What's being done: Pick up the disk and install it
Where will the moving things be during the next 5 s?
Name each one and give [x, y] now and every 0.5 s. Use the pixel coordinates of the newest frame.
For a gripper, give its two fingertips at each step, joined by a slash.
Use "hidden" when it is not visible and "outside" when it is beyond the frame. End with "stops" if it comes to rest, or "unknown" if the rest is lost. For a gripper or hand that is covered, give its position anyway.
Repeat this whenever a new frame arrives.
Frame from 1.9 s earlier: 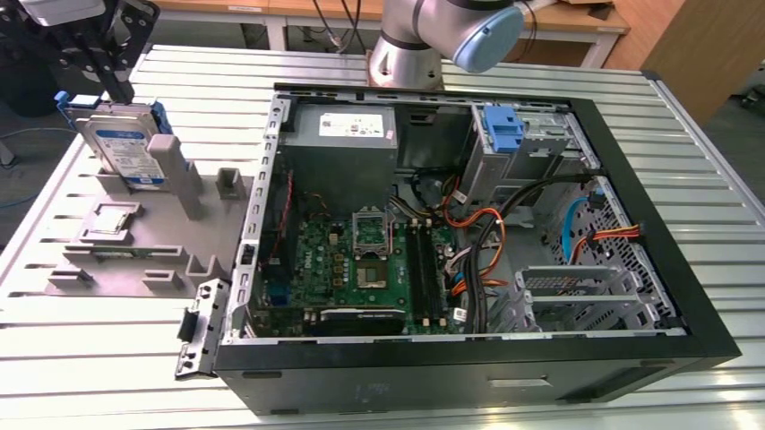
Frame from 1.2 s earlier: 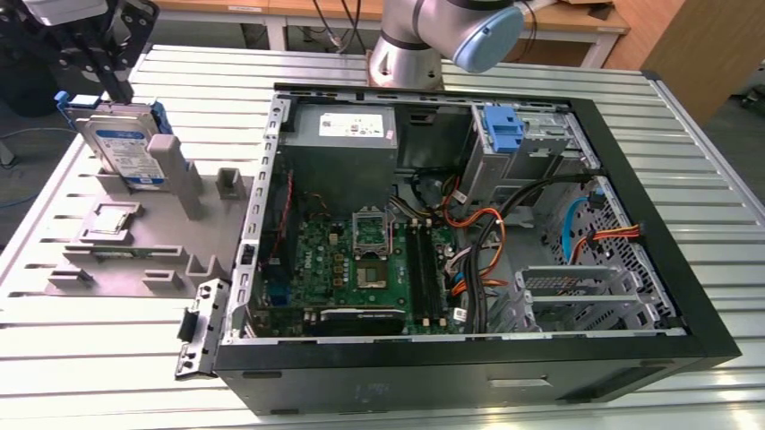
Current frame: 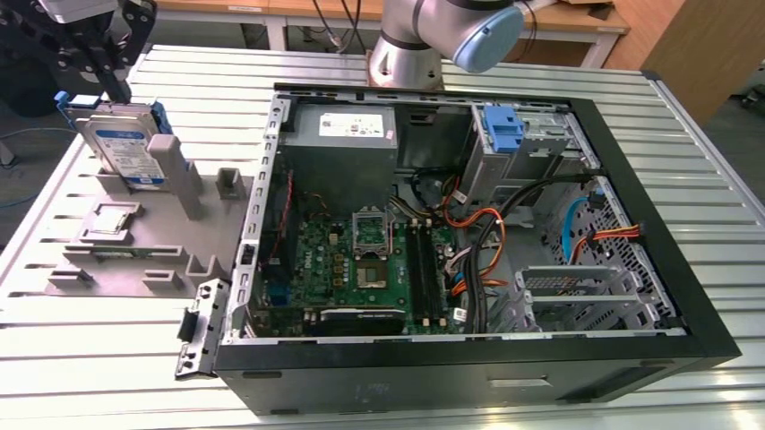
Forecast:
gripper: [125, 109]/[125, 109] [125, 109]/[124, 109] [120, 109]/[120, 109] [114, 108]/[113, 108] [108, 108]/[108, 108] stops

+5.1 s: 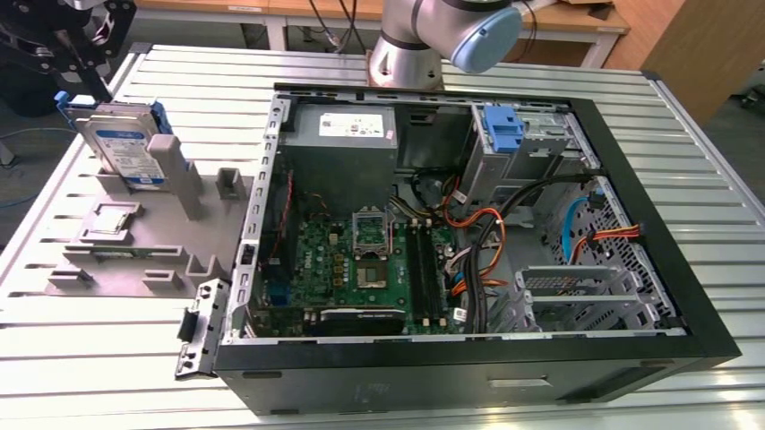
gripper: [105, 108]/[105, 108] [105, 108]/[105, 108] [105, 108]/[104, 108] [104, 108]/[103, 108] [103, 108]/[103, 108] [100, 107]/[100, 107] [94, 106]/[94, 106] [93, 106]/[93, 106] [92, 107]/[92, 107] [88, 107]/[88, 107] [83, 107]/[83, 107]

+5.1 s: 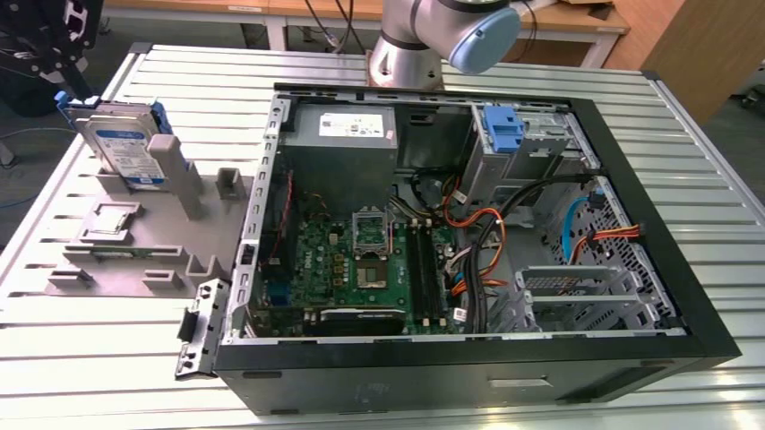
gripper: [83, 107]/[83, 107] [82, 107]/[82, 107] [82, 107]/[82, 108] [81, 107]/[81, 107] [80, 107]/[80, 107] [81, 106]/[81, 106] [83, 102]/[83, 102] [77, 95]/[76, 95] [68, 93]/[68, 94] stops

